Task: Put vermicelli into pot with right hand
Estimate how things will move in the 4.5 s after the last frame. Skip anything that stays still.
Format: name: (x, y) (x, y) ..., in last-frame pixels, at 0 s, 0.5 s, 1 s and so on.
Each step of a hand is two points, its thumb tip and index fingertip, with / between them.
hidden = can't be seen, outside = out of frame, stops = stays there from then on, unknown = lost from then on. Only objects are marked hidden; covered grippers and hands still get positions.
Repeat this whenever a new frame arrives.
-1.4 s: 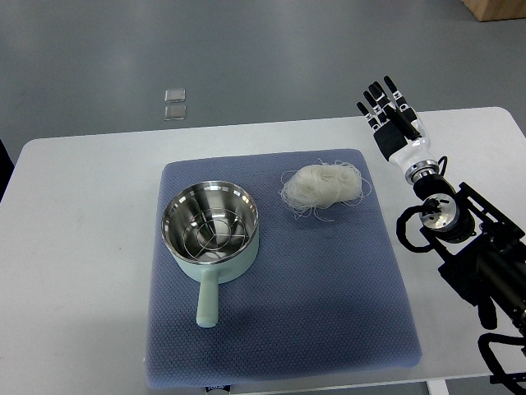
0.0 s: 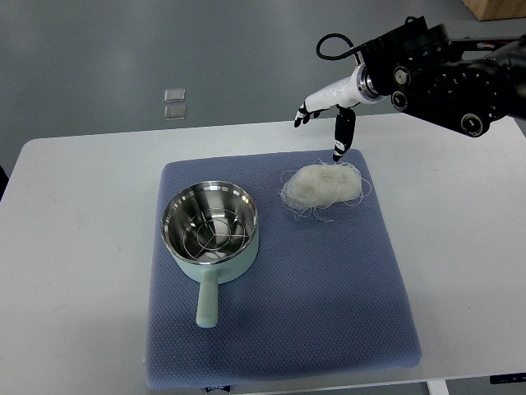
white vermicelli bundle: (322, 187) (322, 187) (324, 189) (318, 155) (288, 157) (251, 168) (215, 179) (205, 200) (199, 217) (198, 223)
right robot hand: (336, 159)/(297, 125) (325, 194)/(291, 159) (326, 203)/(302, 174) (319, 163)/(296, 129) (288, 163)/(265, 128) (252, 174)/(228, 137) (215, 184)/(191, 146) (204, 206)/(183, 165) (204, 225)/(174, 181) (212, 235)/(167, 188)

